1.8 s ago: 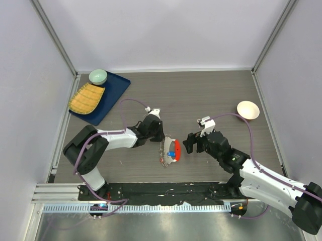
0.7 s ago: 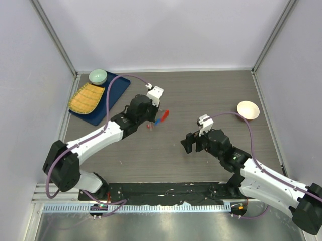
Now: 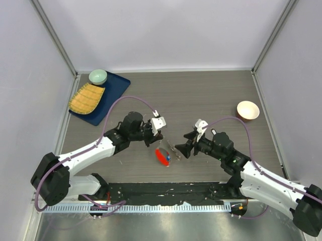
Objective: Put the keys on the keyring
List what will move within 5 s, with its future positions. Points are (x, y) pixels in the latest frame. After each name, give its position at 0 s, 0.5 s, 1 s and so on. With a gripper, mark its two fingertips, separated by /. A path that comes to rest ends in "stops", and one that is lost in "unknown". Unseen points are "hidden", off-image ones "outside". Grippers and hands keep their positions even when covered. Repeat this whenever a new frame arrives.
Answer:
metal keyring holder with red handle: (167, 153) (171, 157) (172, 157) (164, 152) (163, 151) (162, 151) (161, 150) (161, 150) stops
robot's left gripper: (163, 138)/(163, 138) (165, 144)/(165, 144) (165, 144)/(165, 144) (163, 139)/(165, 143) (161, 139)/(163, 144) (159, 140)/(161, 143) (161, 143)/(162, 145) (161, 143)/(162, 145) (161, 143)/(162, 144) (159, 146)/(160, 147) (162, 149)/(162, 150)
robot's right gripper: (175, 146)/(183, 136) (169, 146)/(172, 140) (167, 144)/(167, 143) (166, 142)/(166, 142) (165, 141)/(165, 141) (164, 141)/(164, 141) (164, 142)/(164, 142) (163, 143)/(163, 143) (163, 143)/(163, 143) (167, 144)/(170, 137) (185, 128)/(198, 124)

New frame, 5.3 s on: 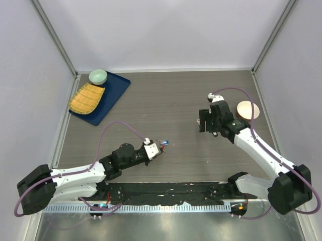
metal keyring holder with red handle: (159, 146) (152, 143) (150, 142) (150, 141) (149, 141) (149, 141) (148, 141) (151, 141) (152, 138) (149, 136) (142, 141)
small silver key: (199, 123) (199, 123) (199, 123) (199, 123) (199, 123) (199, 123) (194, 122) (184, 129) (186, 130) (194, 129) (195, 130)
robot's left gripper: (163, 150)/(163, 151) (161, 147)/(162, 148) (160, 145)/(161, 146) (160, 144)/(161, 145) (160, 144)/(161, 145) (160, 144)/(161, 145) (160, 144)/(160, 145) (154, 143)/(155, 144) (164, 140)/(165, 141) (167, 141)/(168, 142) (159, 144)/(160, 146)
robot's right gripper: (200, 127)/(214, 125) (207, 128)/(217, 127) (210, 129)/(217, 128) (201, 120)/(206, 120) (196, 119)/(200, 118) (197, 119)/(199, 119) (197, 120)/(197, 120) (183, 125)/(183, 125) (189, 129)/(189, 129) (196, 125)/(196, 125) (197, 126)/(197, 126)

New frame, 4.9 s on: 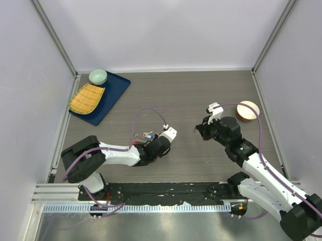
metal keyring holder with red handle: (142, 141) (137, 144) (138, 145) (139, 146) (140, 147) (141, 148) (142, 150) stops
robot's left gripper: (159, 144)/(161, 145) (152, 147)/(159, 151) (150, 146)/(157, 150) (153, 146)/(156, 148) (152, 147)/(155, 150) (151, 146)/(153, 148) (149, 144)/(153, 146) (146, 143)/(151, 145) (147, 143)/(151, 144) stops

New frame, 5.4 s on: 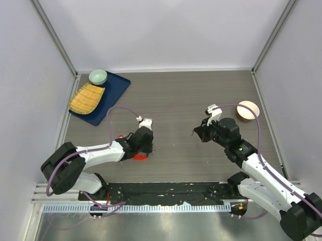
small silver key: (193, 133) (192, 140) (190, 138) (187, 137) (185, 136) stops
robot's left gripper: (148, 145)/(151, 145) (143, 136)/(147, 137) (137, 138)/(141, 139) (137, 138)/(141, 139) (137, 138)/(141, 139) (137, 138)/(141, 139) (133, 136)/(137, 137) (132, 136)/(136, 137) (132, 136)/(136, 137) (132, 136)/(136, 137) (134, 136)/(138, 138)
robot's right gripper: (195, 129)/(195, 129) (195, 137)/(195, 137) (188, 134)/(188, 134) (183, 132)/(183, 132) (181, 132)/(184, 131) (173, 131)/(176, 129) (159, 144)/(160, 140) (153, 145)/(153, 141) (152, 145)/(153, 145) (154, 146)/(154, 146) (153, 141)/(153, 141)

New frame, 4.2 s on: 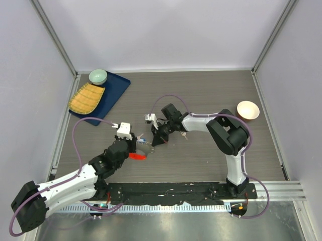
metal keyring holder with red handle: (141, 150) (141, 150) (146, 143) (153, 143) (153, 143) (153, 145) stops
robot's left gripper: (132, 136)/(136, 137) (132, 136)/(136, 137) (139, 137)/(143, 139) (148, 141)/(151, 144) (153, 150)/(156, 154) (152, 154)/(155, 157) (142, 139)/(146, 142) stops
robot's right gripper: (153, 145)/(153, 145) (154, 146)/(154, 146) (153, 137)/(153, 137) (156, 140)/(156, 140) (159, 147)/(159, 147) (163, 153)/(163, 153) (167, 156)/(168, 154) (167, 153)/(169, 150) (165, 157)/(167, 155) (165, 157)/(166, 156) (164, 156)/(164, 156)

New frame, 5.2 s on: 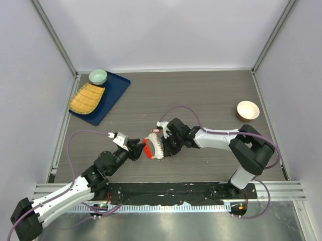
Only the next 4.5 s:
metal keyring holder with red handle: (154, 147) (152, 143) (150, 139) (150, 138) (150, 138) (149, 138) (150, 138) (150, 137) (153, 138) (154, 138)
robot's left gripper: (140, 140)/(145, 143) (137, 137)/(143, 140) (136, 137)/(142, 140) (136, 137)/(142, 140) (136, 137)/(142, 140) (137, 138)/(142, 141) (137, 138)/(142, 141) (141, 142)/(148, 146) (152, 151)/(157, 158) (161, 145)/(165, 151)
robot's right gripper: (165, 155)/(165, 155) (155, 146)/(156, 146) (162, 146)/(164, 144) (160, 145)/(162, 143) (160, 148)/(163, 147) (161, 147)/(161, 147) (159, 148)/(159, 148) (161, 144)/(161, 144) (166, 144)/(166, 144) (167, 143)/(167, 143)

